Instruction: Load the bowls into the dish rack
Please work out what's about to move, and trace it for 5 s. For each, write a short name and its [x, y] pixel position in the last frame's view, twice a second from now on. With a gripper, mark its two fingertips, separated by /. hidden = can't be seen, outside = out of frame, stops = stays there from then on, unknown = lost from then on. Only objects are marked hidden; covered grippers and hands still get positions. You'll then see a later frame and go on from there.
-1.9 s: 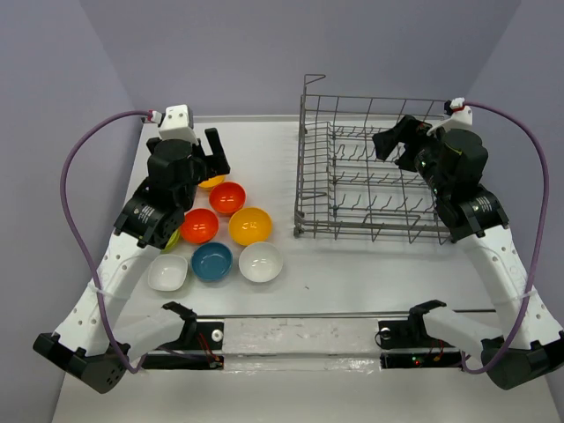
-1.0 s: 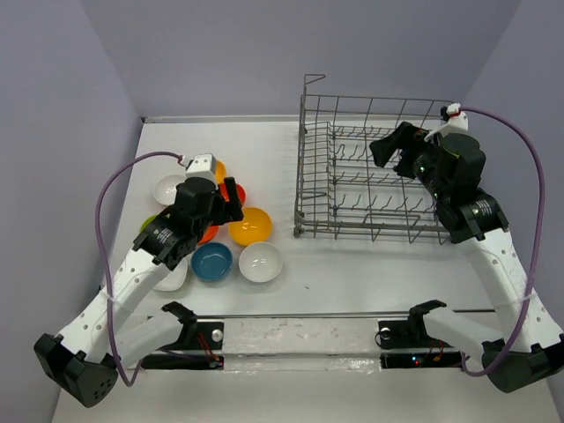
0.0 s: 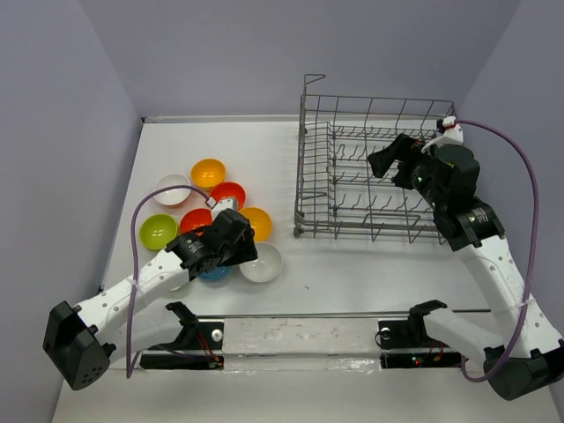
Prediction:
round white bowl: [261, 262] [261, 262] [261, 262] [262, 262] [263, 262] [263, 264] [263, 235] [263, 208] [265, 192] [269, 179] [269, 168]
robot's left gripper: [236, 256]/[256, 252] [238, 265]/[254, 260] [238, 267]/[252, 263] [240, 267]/[247, 264] [242, 269]/[247, 267] [243, 269]/[243, 269] [244, 244]/[244, 244] [241, 210]/[241, 210] [242, 192]/[242, 192] [248, 181]/[248, 181] [247, 172]/[247, 172]
robot's right gripper: [370, 155]/[396, 163] [368, 157]/[394, 165] [367, 158]/[392, 166] [366, 160]/[392, 167] [365, 160]/[391, 168] [361, 163]/[386, 169] [353, 149]/[379, 152] [306, 148]/[333, 145] [281, 162]/[310, 153] [277, 166]/[307, 156] [282, 168]/[309, 161]

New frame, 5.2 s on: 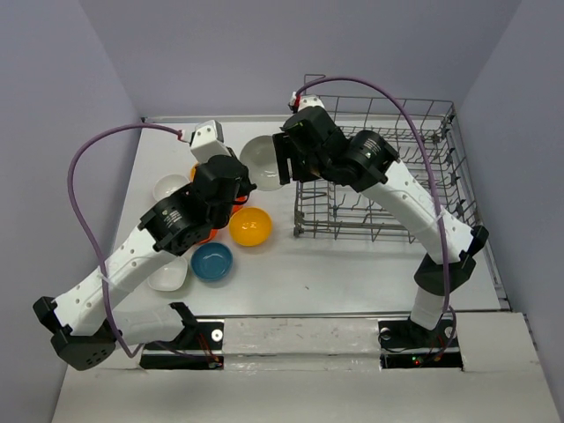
round white bowl: [266, 163] [258, 159] [272, 160] [283, 161] [285, 162] [283, 159] [276, 153] [268, 154] [263, 147] [267, 144] [271, 140]
robot's left gripper: [245, 167]/[245, 167] [238, 165]/[238, 165] [250, 159]/[250, 159] [262, 167]/[262, 167] [263, 165]/[263, 165] [263, 162]/[263, 162] [255, 158]/[255, 158] [249, 160]/[249, 160] [243, 154]/[243, 154] stops
robot's right gripper: [281, 170]/[308, 164] [277, 152]/[302, 152] [273, 145]/[298, 142] [281, 143]/[307, 137] [288, 147]/[313, 141] [288, 148]/[314, 143] [288, 151]/[311, 150] [287, 148]/[305, 149] [280, 147]/[295, 149] [282, 146]/[286, 147] [284, 146]/[288, 147]

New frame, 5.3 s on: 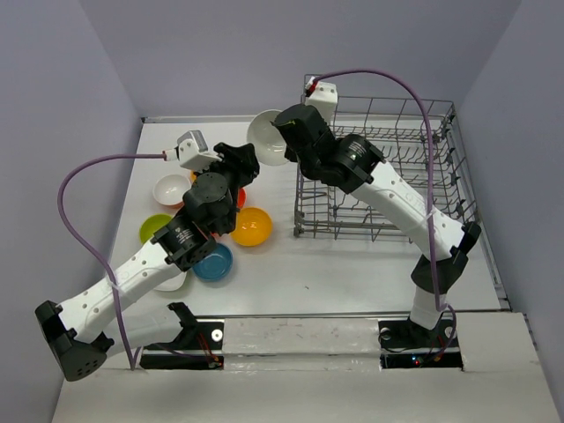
round white bowl: [273, 137] [312, 121] [378, 118] [424, 132] [444, 153] [456, 166] [462, 173] [464, 175] [462, 174] [463, 177] [464, 180]
robot's left gripper: [238, 150]/[250, 143] [234, 137]/[247, 130] [220, 142]/[233, 135] [226, 165]/[241, 160] [240, 172]/[257, 167] [250, 180]/[266, 177] stops
robot's right gripper: [295, 139]/[298, 139] [324, 126]/[327, 126] [410, 115]/[413, 115] [439, 134]/[442, 134] [468, 152]/[470, 152] [481, 166]/[483, 166] [482, 172]/[484, 171] [484, 173]/[486, 172] [481, 172]/[483, 171] [482, 175]/[484, 174] [483, 178]/[485, 178]

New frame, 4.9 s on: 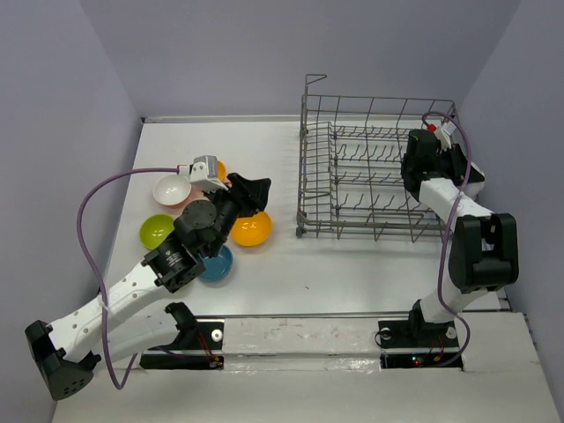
round white bowl: [464, 180] [464, 180] [463, 180] [462, 180] [457, 181] [453, 183] [450, 184] [448, 186] [446, 188] stops
robot's right gripper: [483, 178]/[485, 178] [483, 179]/[484, 178] [482, 179]/[483, 178] [481, 178]/[482, 177] [475, 177]/[477, 176] [468, 178]/[470, 177] [465, 179]/[466, 178] [464, 179]/[465, 179] [460, 181]/[464, 180] [458, 183]/[464, 180] [455, 185]/[463, 180]

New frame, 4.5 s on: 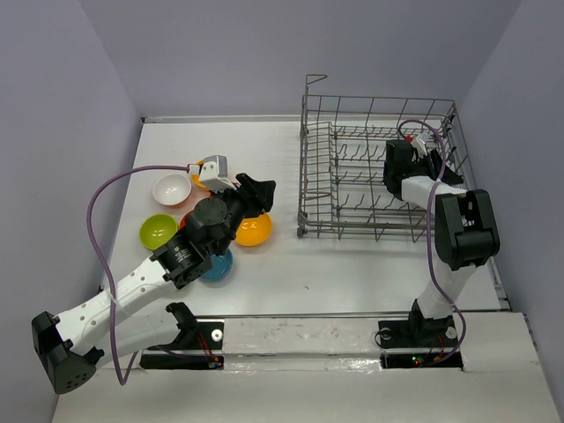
robot's left gripper: [256, 183]/[273, 181] [256, 183]/[273, 181] [256, 185]/[273, 182] [257, 185]/[274, 183] [257, 185]/[274, 183] [258, 185]/[275, 183] [257, 186]/[274, 183] [246, 190]/[263, 186] [229, 221]/[245, 212] [202, 214]/[220, 201] [173, 203]/[191, 189]
robot's right gripper: [458, 183]/[464, 180] [455, 185]/[463, 180] [453, 186]/[464, 179] [446, 182]/[458, 175] [440, 181]/[451, 174] [434, 179]/[446, 171] [426, 167]/[439, 161] [404, 126]/[424, 122] [361, 137]/[390, 127] [350, 154]/[392, 146] [378, 131]/[412, 132]

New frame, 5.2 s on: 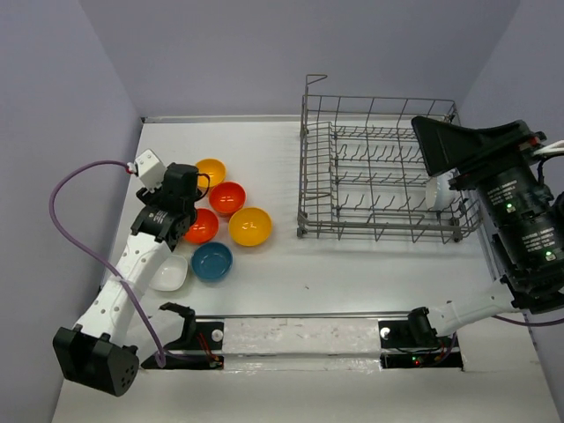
small yellow-orange bowl: [208, 174] [208, 174] [208, 174] [208, 174] [208, 174] [208, 174] [211, 173] [213, 173] [210, 158] [199, 125] [190, 100]
robot's left gripper: [165, 202]/[183, 187] [174, 180]/[190, 168] [193, 180]/[206, 169] [198, 182]/[210, 172] [198, 189]/[210, 180] [197, 190]/[207, 182] [199, 189]/[207, 182] [201, 188]/[206, 184] [201, 179]/[201, 179] [183, 130]/[183, 130] [172, 111]/[172, 111]
robot's right gripper: [408, 113]/[432, 119] [368, 165]/[402, 163] [379, 173]/[412, 173] [367, 183]/[403, 181] [364, 186]/[400, 184] [357, 190]/[394, 187] [353, 192]/[391, 188] [351, 195]/[389, 190] [339, 201]/[378, 194] [304, 189]/[346, 168] [218, 218]/[250, 173]

